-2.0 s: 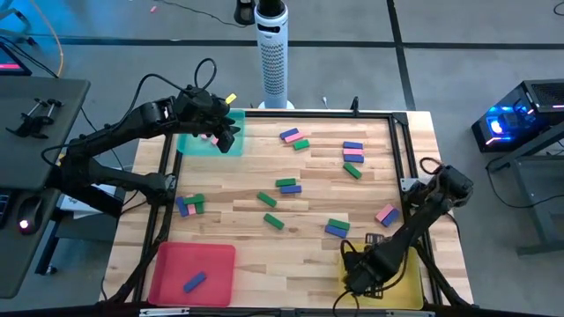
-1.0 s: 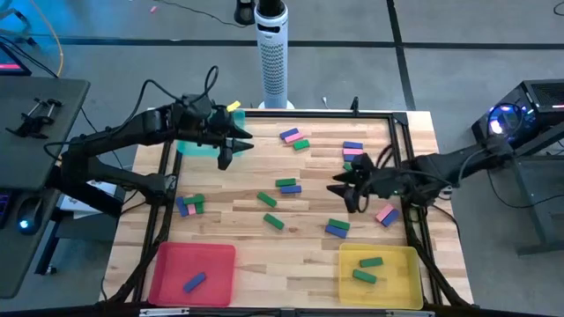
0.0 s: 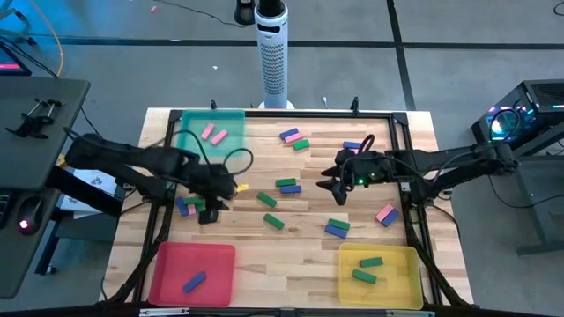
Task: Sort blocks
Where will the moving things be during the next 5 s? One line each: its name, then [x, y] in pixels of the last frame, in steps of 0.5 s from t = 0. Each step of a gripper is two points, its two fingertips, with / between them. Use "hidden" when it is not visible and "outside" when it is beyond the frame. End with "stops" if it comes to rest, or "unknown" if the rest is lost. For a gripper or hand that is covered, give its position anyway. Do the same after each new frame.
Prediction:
blue block: [336, 232] [336, 232] [336, 232] hidden hidden hidden hidden hidden hidden [210, 271] [215, 269]
robot's left gripper: [230, 200]/[229, 208] [299, 208]/[296, 216] [323, 228]/[320, 236] [332, 227]/[331, 235] [319, 230]/[318, 238] [308, 232]/[306, 240] [311, 230]/[309, 241] [285, 217]/[285, 219] [209, 277]/[209, 278] [199, 272]/[201, 278] [189, 232]/[198, 234]
robot's right gripper: [317, 184]/[321, 175] [336, 196]/[340, 188] [347, 183]/[352, 175] [343, 176]/[348, 169] [341, 176]/[346, 169] [342, 174]/[347, 166] [341, 178]/[346, 171] [341, 171]/[347, 163] [318, 167]/[321, 158] [311, 176]/[313, 167] [314, 178]/[316, 167]

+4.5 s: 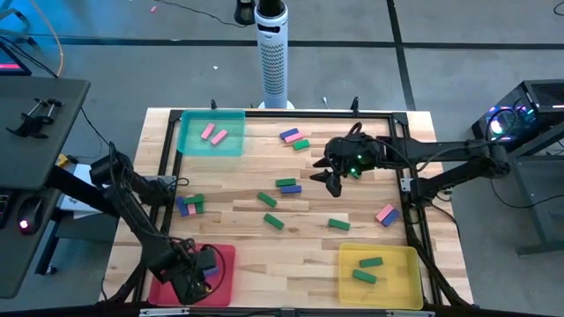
pink block: [191, 208] hidden hidden hidden hidden hidden hidden hidden hidden hidden [224, 140]
green block: [194, 199] [194, 199] hidden hidden hidden hidden hidden hidden hidden [207, 201] [207, 201]
robot's left gripper: [199, 272]/[201, 278] [189, 232]/[198, 234] [193, 215]/[195, 216] [192, 207]/[192, 207] [193, 212]/[193, 212] [212, 212]/[213, 212] [227, 207]/[225, 221] [223, 214]/[219, 225] [231, 202]/[231, 205] [227, 143]/[229, 146] [228, 133]/[232, 138]
robot's right gripper: [311, 176]/[313, 167] [314, 178]/[316, 167] [320, 186]/[319, 175] [316, 183]/[317, 172] stops

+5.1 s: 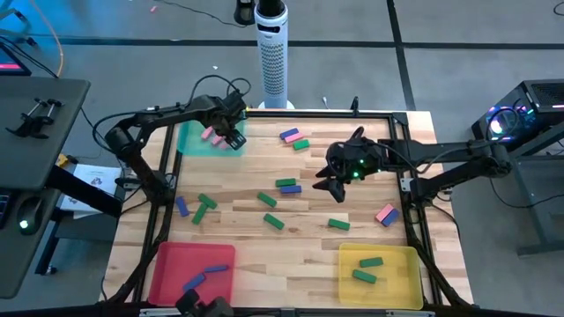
robot's left gripper: [227, 133]/[232, 139] [238, 136]/[245, 143] [283, 158]/[289, 165] [300, 149]/[306, 153] [300, 146]/[304, 149] [296, 146]/[296, 146] [307, 171]/[307, 171] [299, 146]/[299, 146] [303, 164]/[303, 164] [311, 168]/[311, 168] [297, 142]/[297, 142]
robot's right gripper: [314, 186]/[316, 178] [315, 188]/[317, 179] [326, 187]/[329, 178] [354, 206]/[357, 196] [353, 197]/[358, 188] [351, 197]/[356, 189] [349, 196]/[354, 188] [349, 196]/[354, 188] [350, 198]/[354, 190] [348, 190]/[353, 182] [351, 171]/[358, 164]

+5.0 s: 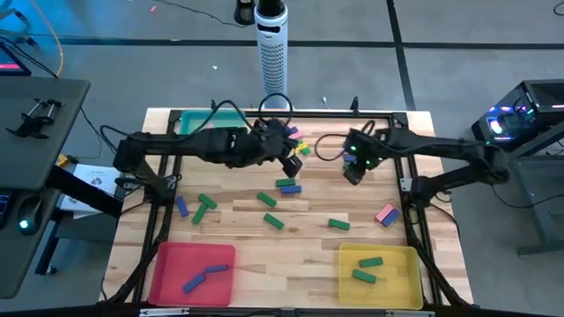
green block: [352, 170] [352, 170] [352, 170] [357, 186] [369, 227] hidden hidden hidden [389, 288] stops
robot's left gripper: [297, 142]/[297, 142] [282, 160]/[282, 160] [281, 159]/[281, 159] [281, 158]/[281, 158] [281, 155]/[281, 155] [281, 151]/[281, 151] [282, 156]/[282, 156] [282, 163]/[282, 163] [278, 181]/[278, 181] [276, 176]/[276, 176] [277, 170]/[277, 170]
robot's right gripper: [351, 171]/[358, 164] [356, 177]/[361, 169] [353, 178]/[359, 171] [353, 179]/[355, 177] [368, 221]/[368, 218] [393, 286]/[392, 282] [395, 291]/[397, 283] [375, 254]/[382, 246] [373, 216]/[378, 206] [386, 219]/[388, 208] [378, 228]/[382, 219]

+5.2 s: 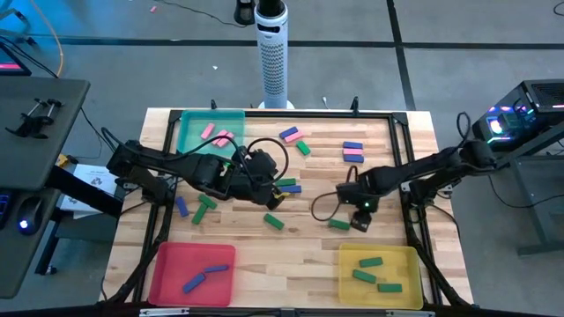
blue block: hidden hidden hidden [328, 185] [339, 166] [337, 166] [329, 166] [263, 192] [211, 241] [198, 260] [195, 263]
robot's left gripper: [277, 170]/[277, 170] [277, 170]/[277, 170] [277, 174]/[277, 174] [295, 183]/[300, 191] [328, 158]/[333, 174] [338, 162]/[342, 178] [336, 168]/[337, 173] [261, 192]/[263, 196] [202, 246]/[205, 249] [186, 264]/[190, 267] [177, 269]/[187, 276]
robot's right gripper: [361, 223]/[364, 214] [353, 219]/[349, 210] [346, 211]/[346, 208] [325, 178]/[324, 175] [340, 161]/[339, 158] [337, 162]/[336, 159] [337, 164]/[334, 153] [339, 151]/[336, 140] [334, 152]/[332, 141] stops

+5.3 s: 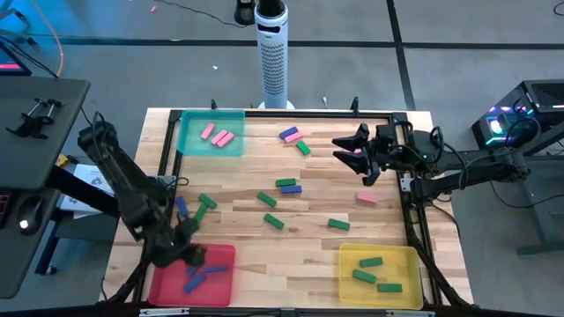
green block: [207, 201] hidden [207, 201] [207, 201] [207, 201] [227, 189] [261, 170] [291, 157] [306, 171] [320, 186] [329, 195]
robot's left gripper: [194, 260]/[203, 264] [238, 183]/[245, 188] [214, 196]/[222, 200] [201, 195]/[213, 195] [200, 205]/[215, 202] [206, 200]/[215, 199] [244, 180]/[247, 181] [293, 151]/[293, 153] [312, 162]/[312, 165] [313, 163]/[313, 171] [299, 171]/[302, 181]
robot's right gripper: [333, 152]/[332, 142] [332, 154]/[331, 144] [331, 155]/[330, 146] [330, 156]/[329, 147] [330, 161]/[329, 152] [330, 162]/[328, 152] [328, 170]/[327, 161] [321, 183]/[319, 174] [301, 178]/[299, 168] [305, 176]/[305, 172] [359, 236]/[358, 232]

